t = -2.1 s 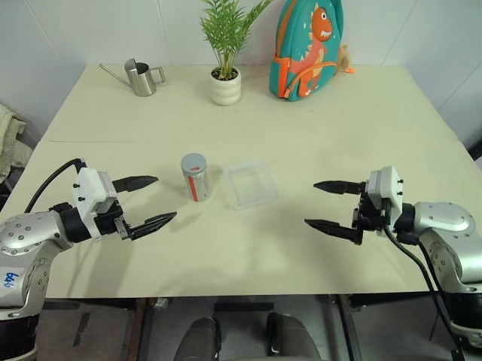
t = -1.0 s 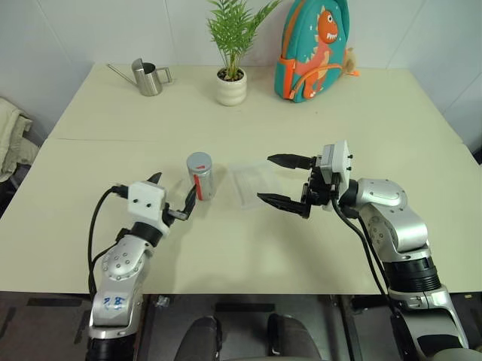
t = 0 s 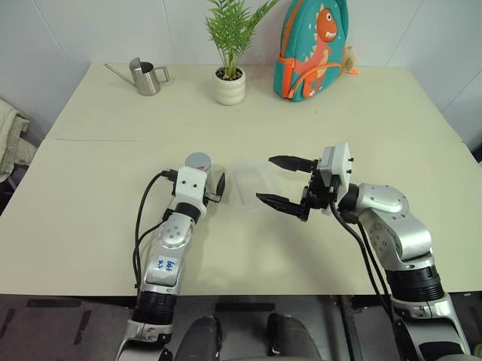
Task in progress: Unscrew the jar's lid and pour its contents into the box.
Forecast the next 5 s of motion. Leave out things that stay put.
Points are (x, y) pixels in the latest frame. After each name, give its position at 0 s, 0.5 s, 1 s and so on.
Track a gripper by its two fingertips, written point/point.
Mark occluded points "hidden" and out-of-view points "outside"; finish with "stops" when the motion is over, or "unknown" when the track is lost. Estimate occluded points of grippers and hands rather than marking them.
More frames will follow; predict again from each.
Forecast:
silver jar with red stripe: (200, 178) (185, 165) (203, 173) (213, 181) (216, 185) (220, 190) (203, 182) (206, 181) (206, 179) (206, 183) (207, 184)
gray jar lid with red arrow: (198, 162) (182, 147) (197, 153) (208, 160) (213, 163) (218, 164) (198, 154) (203, 156) (202, 154) (202, 159) (204, 161)
left gripper: (188, 168)/(224, 172) (169, 154)/(200, 154) (200, 163)/(217, 181) (214, 168)/(230, 187) (222, 172)/(235, 192) (233, 177)/(241, 200) (215, 168)/(227, 189) (216, 167)/(227, 187) (215, 164)/(228, 183) (217, 169)/(227, 190) (218, 170)/(228, 191)
right gripper: (268, 159)/(255, 194) (266, 158)/(252, 192) (215, 142)/(201, 178) (204, 144)/(191, 172) (202, 146)/(200, 173) (201, 147)/(213, 179) (215, 118)/(220, 164) (188, 132)/(187, 178) (198, 121)/(196, 161) (247, 110)/(246, 146) (223, 120)/(222, 160)

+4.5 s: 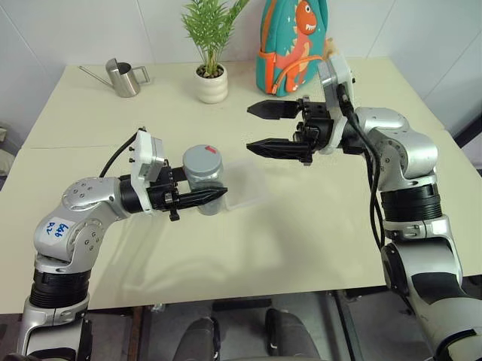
silver jar with red stripe: (206, 183) (207, 184) (208, 185) (208, 185) (207, 186) (207, 187) (207, 188) (205, 187) (200, 180) (205, 160) (224, 137)
gray jar lid with red arrow: (202, 159) (204, 161) (205, 162) (205, 162) (205, 164) (205, 165) (216, 137) (249, 112) (322, 167) (324, 175) (331, 176)
left gripper: (217, 169)/(227, 190) (218, 170)/(228, 191) (218, 171)/(229, 192) (218, 172)/(228, 192) (218, 173)/(228, 194) (218, 174)/(228, 195) (218, 175)/(228, 196) (216, 176)/(226, 195) (211, 168)/(222, 188) (211, 150)/(224, 167) (223, 135)/(238, 138)
right gripper: (247, 110)/(246, 146) (223, 120)/(222, 160) (198, 131)/(199, 173) (196, 135)/(197, 177) (194, 138)/(196, 181) (192, 141)/(195, 184) (204, 121)/(205, 153) (240, 103)/(236, 119) (322, 154)/(308, 166) (319, 144)/(304, 170) (308, 164)/(296, 193)

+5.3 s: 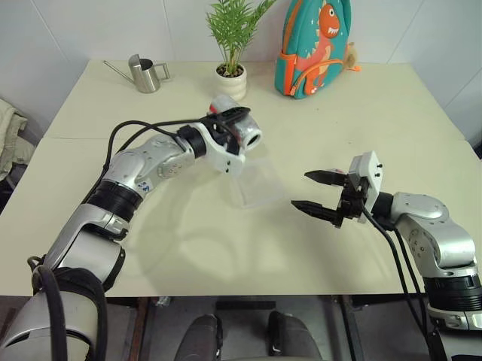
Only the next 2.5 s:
silver jar with red stripe: (236, 123) (253, 134) (241, 132) (195, 111) (97, 164) (87, 178)
gray jar lid with red arrow: (336, 177) (334, 176) (333, 176) (328, 174) (328, 176) (324, 174)
left gripper: (240, 126)/(251, 109) (266, 138)/(272, 133) (251, 136)/(258, 131) (185, 108)/(200, 92) (84, 156)/(113, 157) (75, 172)/(114, 172)
right gripper: (304, 174)/(291, 202) (300, 174)/(286, 201) (298, 174)/(284, 201) (294, 178)/(281, 203) (297, 170)/(285, 197) (290, 166)/(279, 195)

